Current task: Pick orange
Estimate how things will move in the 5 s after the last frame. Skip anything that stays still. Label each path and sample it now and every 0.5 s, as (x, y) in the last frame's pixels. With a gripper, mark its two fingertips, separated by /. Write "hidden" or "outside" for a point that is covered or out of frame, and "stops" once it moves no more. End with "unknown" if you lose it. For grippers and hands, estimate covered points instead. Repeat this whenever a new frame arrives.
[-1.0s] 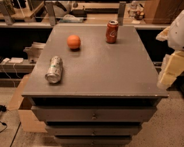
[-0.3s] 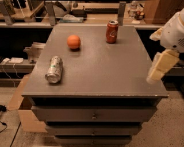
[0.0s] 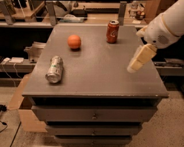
robot gripper: (130, 70)/(137, 34) (116, 60)/(128, 30) (114, 59)/(126, 30) (96, 56)/(109, 29) (82, 54)/(98, 29) (71, 52)/(88, 28) (61, 50)/(79, 28) (58, 48)/(77, 28) (58, 48)/(77, 28) (59, 48)/(78, 29) (61, 48)/(76, 31)

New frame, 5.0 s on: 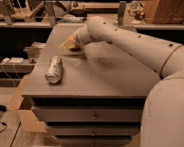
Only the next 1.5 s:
orange: (74, 42) (73, 42) (73, 38) (73, 35)
robot gripper: (61, 48)/(76, 31) (65, 45)/(71, 37) (66, 41)/(71, 34) (67, 38)/(71, 31)

